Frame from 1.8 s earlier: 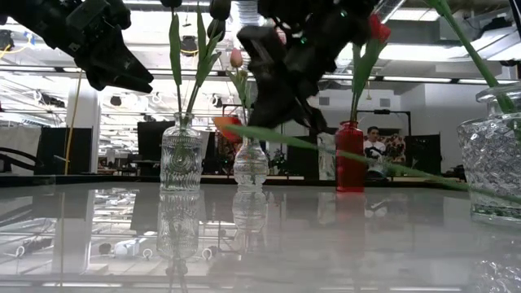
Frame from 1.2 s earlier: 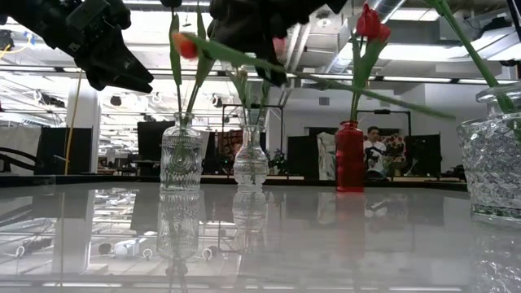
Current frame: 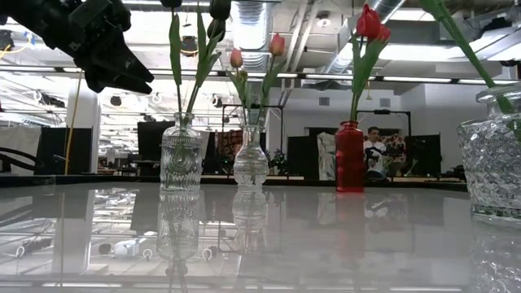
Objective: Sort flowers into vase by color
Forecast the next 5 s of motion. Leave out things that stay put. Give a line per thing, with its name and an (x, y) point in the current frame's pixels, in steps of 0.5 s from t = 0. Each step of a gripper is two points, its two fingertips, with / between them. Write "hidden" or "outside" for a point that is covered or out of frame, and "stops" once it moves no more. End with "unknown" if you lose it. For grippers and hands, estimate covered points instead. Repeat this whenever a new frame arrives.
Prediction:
orange tulip: hidden hidden (498, 26) (501, 30) (505, 38) (506, 41) (500, 45) (495, 50) (498, 50) (491, 49) (486, 47)

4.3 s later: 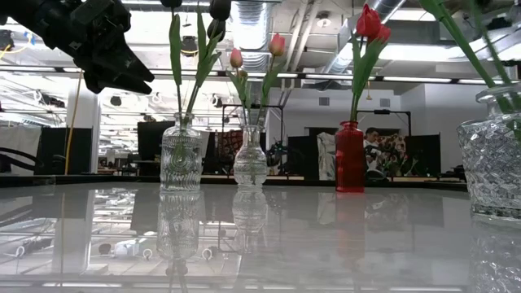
robot's left gripper: (151, 91)/(153, 81) (151, 91)/(153, 81) (169, 58)/(169, 52) (181, 52)/(181, 52) (173, 77)/(173, 77) (154, 78)/(154, 78) (142, 80)/(142, 80) stops
robot's right gripper: outside outside outside outside (417, 43)/(416, 43) (427, 58)/(426, 58) (429, 68)/(428, 69) stops

